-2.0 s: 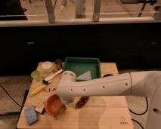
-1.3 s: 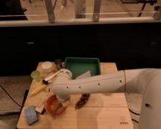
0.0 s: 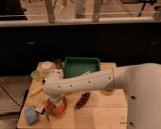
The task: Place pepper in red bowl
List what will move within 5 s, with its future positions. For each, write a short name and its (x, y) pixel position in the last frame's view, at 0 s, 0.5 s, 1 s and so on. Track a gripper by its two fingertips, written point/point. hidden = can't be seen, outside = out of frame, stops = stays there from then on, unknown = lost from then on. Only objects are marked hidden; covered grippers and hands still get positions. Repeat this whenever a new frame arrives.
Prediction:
robot's right gripper: (56, 105)/(55, 104) (54, 105)/(54, 105) (54, 106)/(53, 105) (54, 106)/(53, 106) (53, 106)/(53, 106) (54, 107)/(52, 106) (55, 108)/(53, 106) (56, 108)/(53, 106) (56, 108)/(54, 107) stops

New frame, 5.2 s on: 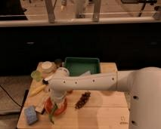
green pepper: (53, 111) (54, 110) (54, 108) (53, 107) (53, 107) (55, 107) (56, 107) stops
robot's right gripper: (57, 108)/(55, 106) (59, 108)/(54, 104) (61, 108)/(54, 102) (62, 107)/(54, 100) (65, 107)/(52, 96) (67, 105)/(54, 94) stops

